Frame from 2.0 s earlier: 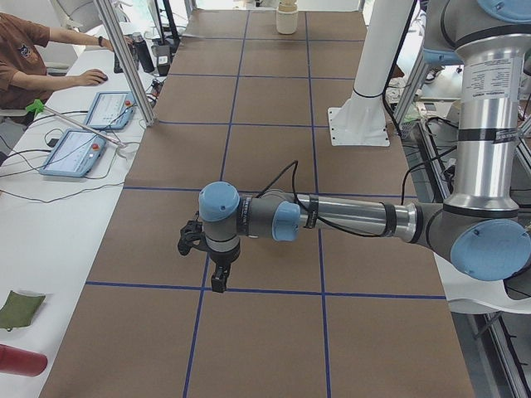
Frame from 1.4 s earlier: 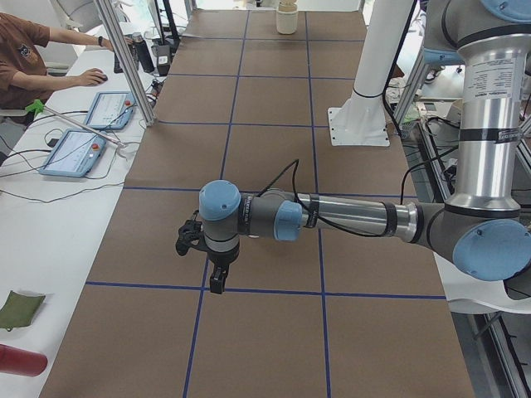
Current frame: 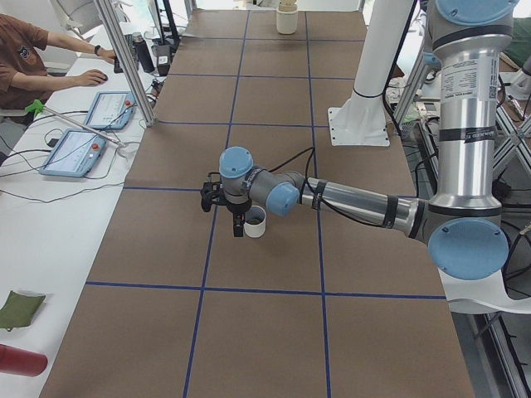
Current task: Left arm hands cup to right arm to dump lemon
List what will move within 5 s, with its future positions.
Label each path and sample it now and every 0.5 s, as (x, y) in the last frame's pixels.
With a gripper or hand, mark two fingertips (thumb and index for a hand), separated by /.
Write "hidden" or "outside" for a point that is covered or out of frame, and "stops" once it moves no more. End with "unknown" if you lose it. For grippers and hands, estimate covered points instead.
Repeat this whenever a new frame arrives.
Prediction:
white cup: (255, 221) (255, 221) (255, 221) (248, 214) (240, 203) (231, 193) (218, 170) (211, 141) (215, 108) (219, 80) (223, 80)
robot's left gripper: (239, 234)/(240, 209) (247, 232)/(247, 209) (253, 236)/(253, 215) (253, 234)/(253, 223) (252, 220)/(252, 219) (228, 192)/(228, 192) (212, 155)/(212, 154) (211, 118)/(211, 117) (218, 93)/(217, 93) (228, 80)/(227, 79) (229, 81)/(229, 80)
robot's right gripper: (256, 4)/outside (256, 5)/outside (256, 6)/outside (256, 7)/(253, 1) (255, 7)/(252, 1) (245, 5)/outside (234, 15)/(231, 9) (227, 29)/(225, 25) (225, 41)/(221, 38) (233, 50)/(226, 49) (241, 59)/(232, 57)

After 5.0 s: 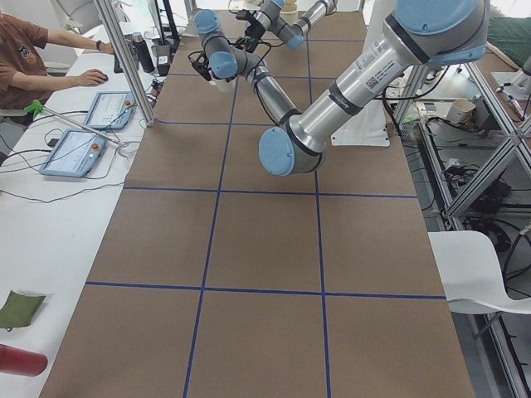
white cup: (223, 80) (224, 80) (226, 80) (230, 77) (235, 75) (239, 73) (240, 73) (241, 73) (240, 72) (239, 70) (238, 61)
robot's left gripper: (229, 81)/(229, 80) (227, 80)/(226, 80) (231, 80)/(230, 80) (236, 77)/(235, 77) (241, 76)/(240, 75) (246, 74)/(245, 73) (247, 73)/(246, 73) (247, 73)/(246, 72) (250, 74)/(242, 66) (246, 73)/(233, 60) (230, 75)/(217, 62)
robot's right gripper: (241, 59)/(232, 57) (244, 67)/(234, 62) (245, 74)/(235, 66) (245, 76)/(235, 68) (245, 76)/(235, 68) (246, 77)/(236, 69) (246, 77)/(236, 69) (246, 77)/(236, 69) (244, 75)/(235, 67) (244, 75)/(235, 67) (236, 67)/(229, 59)

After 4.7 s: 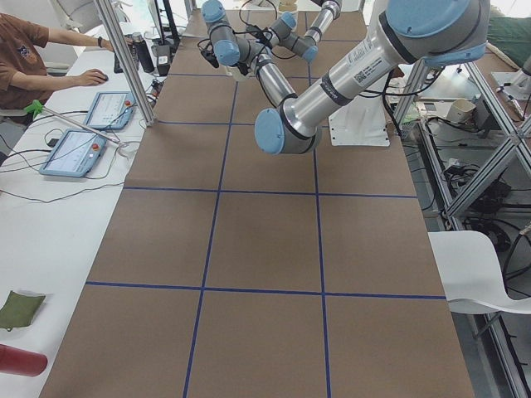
white cup: (239, 70) (238, 54) (242, 38) (251, 23) (259, 8) (273, 4) hidden hidden hidden hidden hidden
hand on the right: (120, 51)/(130, 46) (120, 51)/(130, 46) (119, 54)/(128, 49) (116, 57)/(125, 53) (114, 61)/(122, 58) (113, 62)/(121, 59) (113, 62)/(121, 59) (113, 62)/(121, 59) (113, 62)/(121, 59) (114, 59)/(123, 56) (115, 56)/(125, 52)
robot's left gripper: (240, 72)/(227, 59) (227, 78)/(214, 65) (226, 80)/(213, 66) (223, 80)/(210, 65) (222, 80)/(210, 65) (223, 79)/(210, 63) (222, 78)/(210, 63) (222, 93)/(214, 75) (222, 113)/(219, 92) stops
robot's right gripper: (242, 73)/(234, 65) (232, 60)/(226, 52) (235, 43)/(230, 36) (250, 23)/(245, 19) (263, 9)/(259, 9) (279, 3)/(274, 5) outside/(284, 2) outside outside outside/(292, 1) outside

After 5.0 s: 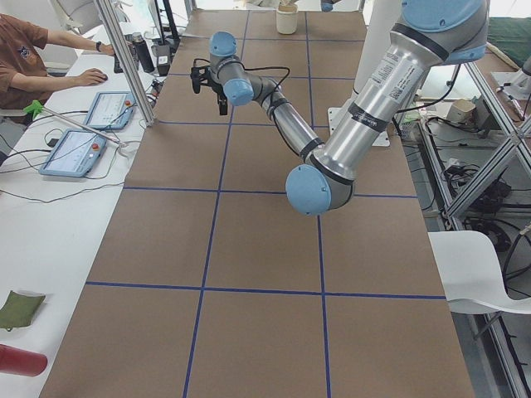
hand on the left: (101, 73)/(108, 78) (101, 73)/(108, 78) (97, 71)/(103, 76) (88, 67)/(95, 72) (80, 63)/(86, 68) outside outside outside outside outside outside
hand on the right: (115, 56)/(125, 52) (119, 53)/(129, 48) (115, 54)/(124, 49) (105, 58)/(114, 55) (96, 63)/(103, 60) outside outside outside outside outside outside

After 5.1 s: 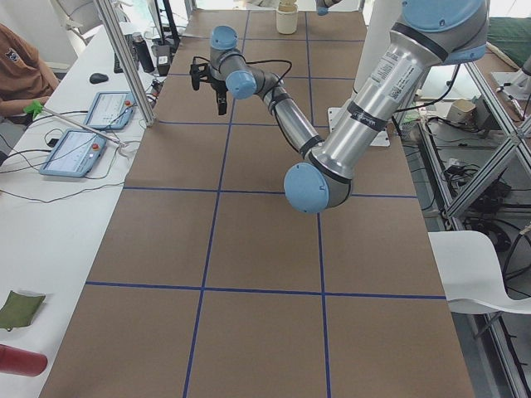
white cup: hidden hidden hidden hidden hidden hidden hidden (219, 30) (227, 60) (231, 71) (232, 72)
robot's left gripper: (221, 114)/(219, 95) (221, 114)/(219, 95) (222, 114)/(220, 95) (223, 114)/(221, 95) (223, 114)/(221, 95) (223, 114)/(222, 95) (224, 114)/(223, 95) (225, 109)/(223, 90) (235, 89)/(231, 70) (237, 84)/(231, 65) (232, 86)/(226, 67)
robot's right gripper: outside outside outside outside outside outside (223, 18)/(220, 9) (218, 52)/(215, 41) (225, 70)/(222, 57) (235, 80)/(232, 66) (239, 83)/(235, 69)

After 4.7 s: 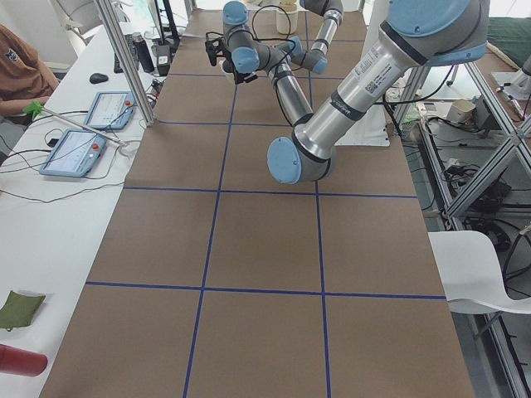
robot's left gripper: (235, 86)/(229, 67) (229, 83)/(224, 65) (230, 84)/(226, 68) (235, 86)/(231, 72) (238, 86)/(235, 74) (240, 86)/(237, 75) (239, 85)/(237, 77) stops

